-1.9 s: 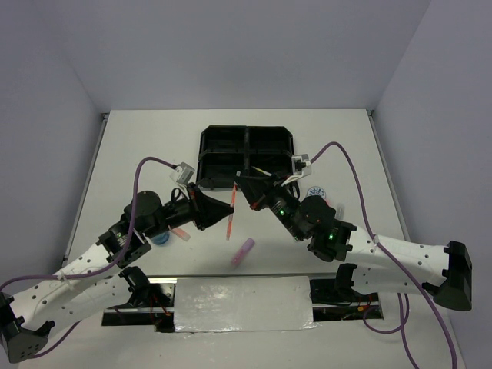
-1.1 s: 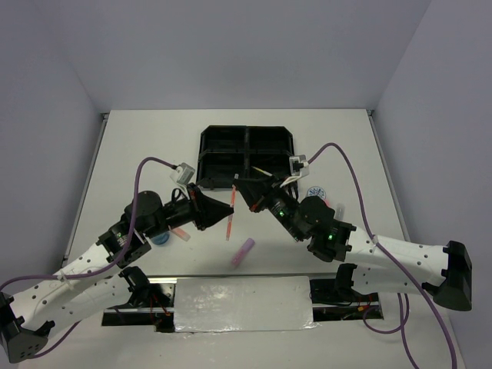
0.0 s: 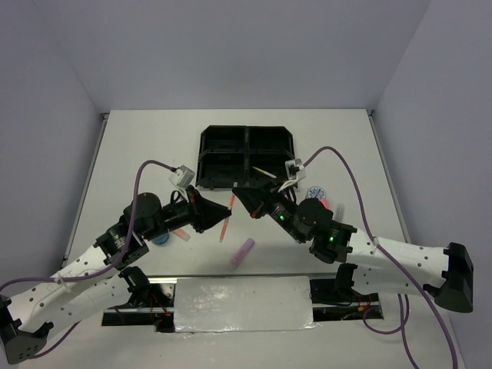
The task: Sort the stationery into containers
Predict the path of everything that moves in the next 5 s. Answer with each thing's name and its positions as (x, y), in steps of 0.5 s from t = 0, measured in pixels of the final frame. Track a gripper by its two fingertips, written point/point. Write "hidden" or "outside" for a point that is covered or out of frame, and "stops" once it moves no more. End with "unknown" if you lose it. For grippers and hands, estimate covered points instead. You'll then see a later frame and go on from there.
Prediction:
thin orange pen: (228, 215) (226, 216) (224, 216) (224, 216) (222, 219) (220, 220) (219, 220) (215, 220) (214, 220) (214, 209) (211, 200)
robot's left gripper: (228, 208)/(229, 210) (226, 208)/(227, 209) (223, 208)/(225, 209) (223, 208)/(224, 209) (221, 211)/(223, 212) (219, 210)/(221, 212) (218, 211)/(220, 212) (214, 210)/(216, 211) (213, 211)/(215, 213) (212, 187)/(212, 187) (194, 175)/(194, 175)
robot's right gripper: (234, 188)/(234, 188) (230, 190)/(230, 190) (226, 192)/(226, 192) (226, 193)/(226, 193) (223, 196)/(223, 196) (222, 197)/(222, 197) (220, 200)/(220, 200) (216, 200)/(216, 200) (215, 200)/(215, 200) (203, 223)/(206, 221) (240, 209)/(241, 208)

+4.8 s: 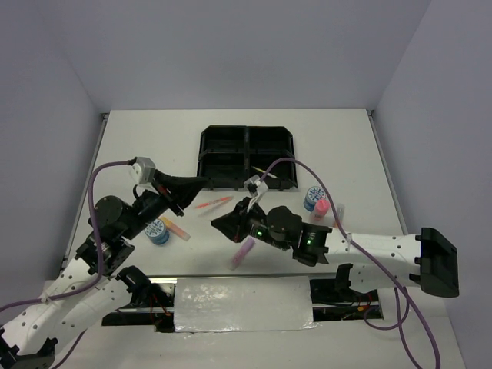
thin orange pen: (214, 202) (208, 198) (208, 198) (208, 198) (208, 198) (209, 198) (213, 201) (221, 204) (237, 183) (258, 149) (268, 152)
robot's left gripper: (205, 178)/(205, 178) (186, 176)/(191, 177) (209, 192)/(220, 195) (208, 190)/(222, 195) (205, 189)/(218, 194) (204, 193)/(217, 197) (208, 197)/(214, 198) (223, 208)/(225, 209) (235, 183)/(238, 184) (255, 142)/(257, 141) (266, 142)/(267, 141)
robot's right gripper: (212, 220)/(213, 220) (237, 211)/(250, 209) (252, 204)/(268, 202) (261, 209)/(279, 206) (259, 212)/(277, 208) (258, 213)/(277, 209) (260, 212)/(277, 207) (260, 211)/(278, 207) (269, 207)/(286, 204) (289, 201)/(306, 199) (299, 200)/(316, 198)

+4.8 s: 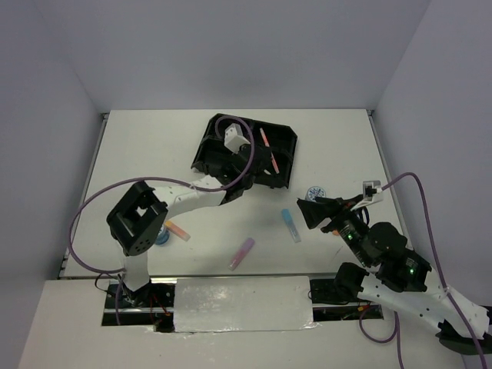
thin orange pen: (270, 151) (266, 153) (268, 153) (270, 152) (270, 152) (270, 151) (270, 151) (262, 166) stops
robot's left gripper: (265, 148)/(267, 146) (261, 150)/(263, 148) (265, 150)/(266, 148) (265, 150)/(266, 149) (265, 150)/(267, 148) (266, 150)/(267, 148) (266, 150)/(268, 148) (263, 155)/(270, 145) (251, 154)/(268, 140) (194, 161)/(221, 153) (127, 201)/(157, 195)
robot's right gripper: (298, 199)/(315, 197) (300, 200)/(317, 198) (303, 202)/(320, 199) (304, 202)/(322, 200) (305, 203)/(323, 200) (306, 202)/(325, 199) (307, 202)/(326, 199) (307, 202)/(326, 200) (307, 202)/(326, 200) (286, 205)/(310, 202) (276, 221)/(296, 216)

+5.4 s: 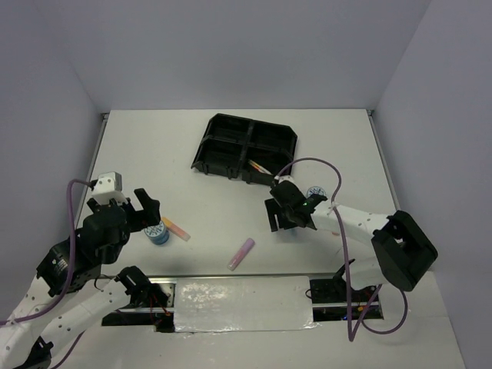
blue highlighter: (291, 225) (278, 222) (262, 161) (260, 127) (269, 141) stops
purple highlighter: (241, 254) (241, 254) (241, 254) (241, 254) (241, 254) (241, 254) hidden hidden (235, 214) hidden hidden
robot's left gripper: (128, 206)/(157, 201) (128, 206)/(157, 201) (123, 207)/(151, 201) (116, 209)/(144, 203) (120, 208)/(148, 202) (118, 209)/(147, 201) (117, 209)/(146, 201) (115, 209)/(143, 201) stops
robot's right gripper: (273, 226)/(292, 222) (280, 224)/(281, 224) (249, 165)/(253, 163) (264, 129)/(268, 127) (261, 131)/(278, 121) (225, 190)/(254, 187) (235, 238)/(258, 239) (236, 247)/(249, 247) (230, 229)/(236, 227) (251, 102)/(256, 98) (266, 128)/(269, 123)

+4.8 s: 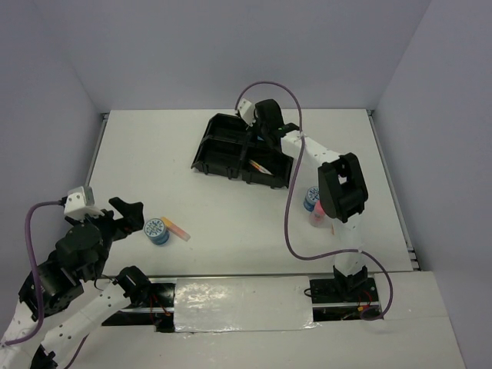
peach highlighter with yellow-orange cap: (176, 228) (176, 228) (176, 228) (176, 228) (182, 226) (198, 219) (241, 135) hidden hidden hidden hidden
robot's right gripper: (265, 130)/(268, 126) (263, 132)/(274, 117) (217, 138)/(238, 122) (185, 236)/(195, 224) (176, 238)/(185, 226) (187, 227)/(188, 226) (239, 143)/(243, 139) (269, 129)/(273, 126) (265, 136)/(277, 126) (311, 128)/(339, 134) (330, 192)/(352, 204)

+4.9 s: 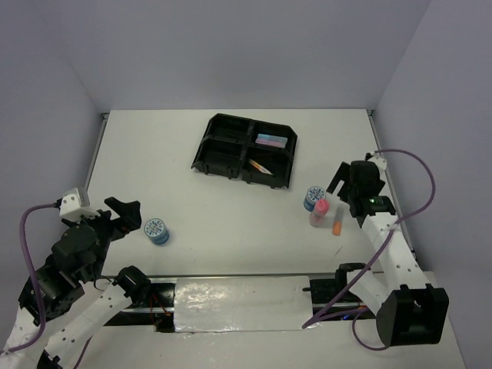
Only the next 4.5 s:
grey highlighter with orange cap: (338, 220) (338, 220) (338, 220) (338, 220) (338, 218) (353, 176) (331, 164) (305, 154) (280, 145) hidden
robot's left gripper: (110, 211)/(137, 201) (106, 212)/(133, 202) (107, 212)/(133, 202) (107, 212)/(133, 202) (106, 212)/(132, 203) (106, 213)/(131, 203) (107, 212)/(134, 202) (109, 211)/(135, 202) (113, 209)/(140, 201) (119, 207)/(148, 200)
robot's right gripper: (334, 185)/(357, 197) (329, 194)/(348, 206) (334, 191)/(352, 203) (337, 203)/(354, 216) (335, 215)/(341, 218) (352, 181)/(356, 183) (272, 130)/(276, 127) (268, 129)/(271, 126) (264, 132)/(283, 118) (297, 153)/(324, 156)

